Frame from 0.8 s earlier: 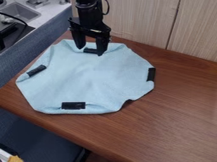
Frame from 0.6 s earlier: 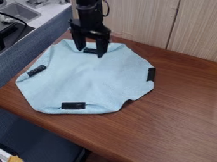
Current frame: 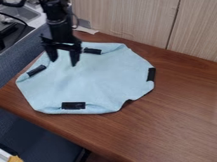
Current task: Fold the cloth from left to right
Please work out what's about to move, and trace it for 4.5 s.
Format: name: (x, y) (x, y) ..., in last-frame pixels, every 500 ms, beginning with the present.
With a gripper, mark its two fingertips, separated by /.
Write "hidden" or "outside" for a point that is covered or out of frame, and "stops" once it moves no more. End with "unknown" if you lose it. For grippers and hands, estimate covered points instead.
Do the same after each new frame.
light blue cloth with black tape: (86, 77) (86, 77) (86, 77) (87, 77) (87, 77) (92, 77) (98, 76) (104, 76) stops
black robot gripper: (54, 62)/(74, 66) (37, 67)/(56, 71) (34, 70)/(48, 73) (32, 72)/(41, 75) (33, 74)/(37, 76) (55, 57)/(60, 58) (82, 51)/(87, 53) (108, 61)/(114, 63) (106, 61)/(119, 65) (104, 61)/(124, 67)

